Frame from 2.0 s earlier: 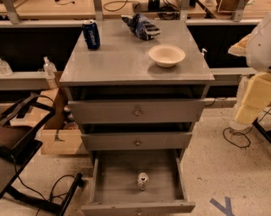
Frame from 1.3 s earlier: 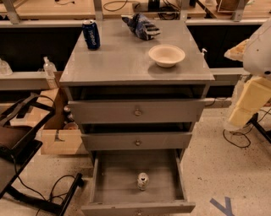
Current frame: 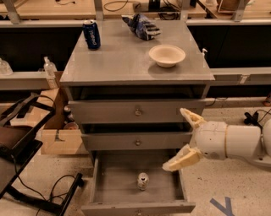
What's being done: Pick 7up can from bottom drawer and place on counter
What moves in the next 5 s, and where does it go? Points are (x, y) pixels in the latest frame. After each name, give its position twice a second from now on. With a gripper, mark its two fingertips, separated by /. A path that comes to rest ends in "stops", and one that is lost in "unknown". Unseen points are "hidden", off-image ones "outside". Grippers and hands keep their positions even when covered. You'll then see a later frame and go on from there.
robot gripper: (181, 110)/(164, 167) (177, 108)/(159, 165) (169, 111)/(153, 163) (163, 119)/(150, 165) (163, 134)/(153, 175) (162, 136)/(152, 177) (162, 143)/(152, 183) (157, 154)/(151, 190) (152, 160)/(150, 194) (149, 162)/(147, 193) (144, 167)/(142, 191)

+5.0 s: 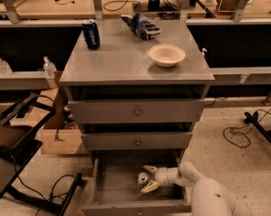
white and green 7up can: (143, 181) (143, 179) (142, 173) (142, 163) (137, 155) (136, 132) (134, 107) (136, 100) (137, 92) (137, 72) (137, 51)
robot gripper: (144, 167)/(142, 191) (140, 170)/(139, 185) (140, 166)/(138, 179) (140, 154)/(137, 168) (135, 145)/(132, 159) (135, 120)/(131, 135) (133, 94)/(128, 109) (134, 87)/(129, 102) (135, 79)/(130, 94) (135, 58)/(129, 72) (135, 39)/(129, 50)

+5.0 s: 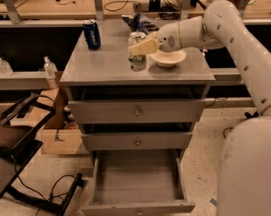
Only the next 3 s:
white and green 7up can: (137, 51) (137, 37) (133, 31) (123, 42) (119, 46) stops
robot gripper: (135, 39)/(129, 50) (134, 26)/(128, 35) (129, 21)/(124, 29) (119, 33)/(114, 41) (116, 38)/(110, 46) (115, 39)/(109, 47) (114, 40)/(108, 49)

